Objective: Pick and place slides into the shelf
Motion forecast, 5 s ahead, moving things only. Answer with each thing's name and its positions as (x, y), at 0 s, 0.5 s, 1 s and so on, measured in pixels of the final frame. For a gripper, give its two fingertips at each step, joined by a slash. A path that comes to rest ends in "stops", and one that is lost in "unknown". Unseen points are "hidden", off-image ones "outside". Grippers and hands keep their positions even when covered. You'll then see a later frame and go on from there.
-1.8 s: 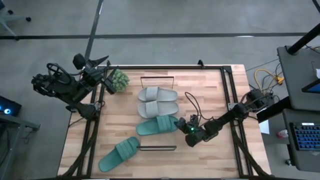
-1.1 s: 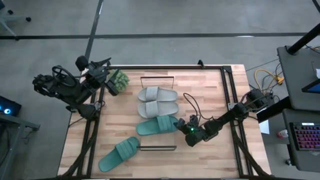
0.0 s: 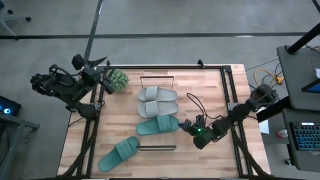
robot's left gripper: (107, 57)/(116, 65) (110, 71)/(117, 78) (113, 85)/(118, 88) (117, 97)/(121, 97) (121, 113)/(124, 112) (120, 132)/(123, 132) (119, 151)/(122, 151) (117, 157)/(120, 159) (116, 156)/(119, 158) (120, 153)/(124, 155) (124, 148)/(128, 150)
robot's right gripper: (179, 125)/(183, 128) (181, 116)/(186, 119) (185, 97)/(189, 99) (185, 91)/(189, 92) (185, 91)/(189, 92) (185, 90)/(189, 91) (184, 90)/(189, 91) stops

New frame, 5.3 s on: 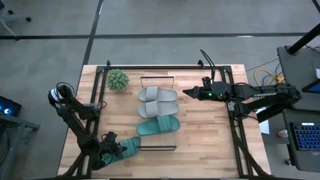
teal slide sandal: (120, 152) (119, 152) (113, 142) (116, 129) (120, 121) (123, 115) (126, 116) (129, 115) stops
robot's left gripper: (126, 148)/(127, 149) (124, 150)/(124, 150) (119, 141)/(119, 141) (120, 129)/(120, 129) (122, 113)/(122, 113) (127, 114)/(127, 114) (128, 116)/(128, 116) (132, 116)/(132, 116) (134, 114)/(134, 114) (135, 115)/(135, 115) (134, 112)/(135, 113)
robot's right gripper: (183, 91)/(187, 92) (183, 91)/(187, 92) (183, 91)/(187, 92) (180, 93)/(183, 94) (165, 99)/(167, 100) (148, 105)/(152, 104) (145, 107)/(149, 105) (145, 108)/(149, 106) (145, 108)/(149, 106) (147, 107)/(148, 107) (148, 105)/(148, 105)

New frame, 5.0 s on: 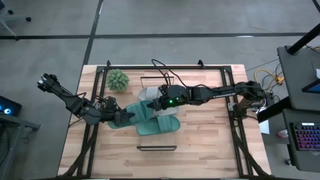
teal slide sandal: (130, 114) (136, 111) (145, 109) (150, 116) (154, 123) (156, 128) (155, 130) (154, 133) (153, 136) (153, 138) (156, 138)
robot's left gripper: (134, 112)/(135, 113) (129, 104)/(132, 107) (121, 93)/(123, 95) (120, 91)/(122, 93) (120, 91)/(122, 93) (120, 91)/(122, 93) (120, 90)/(122, 93) (120, 90)/(122, 93) (120, 90)/(122, 93) (119, 89)/(121, 91) (117, 88)/(119, 90)
robot's right gripper: (148, 105)/(148, 105) (152, 104)/(152, 103) (164, 103)/(164, 103) (168, 112)/(169, 112) (171, 120)/(171, 120) (173, 124)/(174, 124) (173, 127)/(173, 128) (174, 131)/(174, 131) (172, 132)/(172, 133) (169, 138)/(169, 138) (175, 136)/(175, 136)

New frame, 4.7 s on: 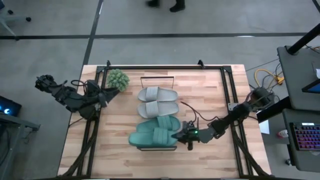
robot's left gripper: (118, 88)/(120, 90) (117, 88)/(119, 90) (116, 87)/(118, 89) (117, 87)/(119, 89) (118, 88)/(120, 90) (118, 88)/(121, 91) (120, 91)/(123, 94) (122, 94)/(124, 97) stops
robot's right gripper: (171, 137)/(172, 138) (176, 137)/(176, 137) (175, 137)/(176, 138) (175, 135)/(176, 136) (176, 135)/(177, 135) (176, 133)/(176, 134) (175, 133)/(176, 133) (174, 132)/(177, 133) (178, 129)/(181, 130) (180, 123)/(183, 123) (173, 124)/(174, 124)

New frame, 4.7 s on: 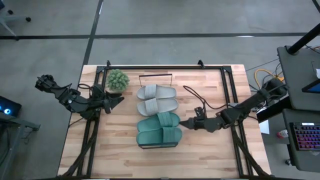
robot's left gripper: (122, 94)/(124, 97) (122, 94)/(124, 97) (122, 94)/(124, 97) (122, 94)/(124, 97) (122, 94)/(124, 97) (122, 94)/(124, 97) (123, 95)/(125, 98) (121, 94)/(123, 97) (114, 89)/(116, 93) (110, 87)/(112, 90) (108, 95)/(108, 95)
robot's right gripper: (179, 123)/(180, 123) (170, 129)/(170, 129) (163, 134)/(163, 134) (163, 135)/(163, 135) (162, 136)/(162, 136) (161, 134)/(161, 134) (156, 131)/(156, 131) (154, 125)/(154, 125) (154, 105)/(154, 105) (166, 92)/(166, 92) (178, 87)/(178, 87)

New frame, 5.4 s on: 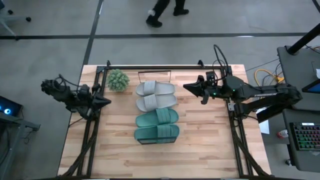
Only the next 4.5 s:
robot's left gripper: (114, 104)/(114, 104) (120, 105)/(120, 105) (137, 96)/(137, 96) (131, 91)/(131, 91) (118, 88)/(118, 88) (114, 89)/(114, 89) (118, 93)/(118, 93) (123, 96)/(123, 96) (126, 98)/(126, 98) (128, 103)/(128, 103)
robot's right gripper: (184, 85)/(184, 85) (188, 84)/(188, 84) (188, 85)/(188, 85) (187, 84)/(187, 84) (200, 80)/(200, 80) (210, 83)/(210, 83) (212, 87)/(212, 87) (210, 90)/(210, 90) (208, 91)/(208, 91) (201, 99)/(201, 99)

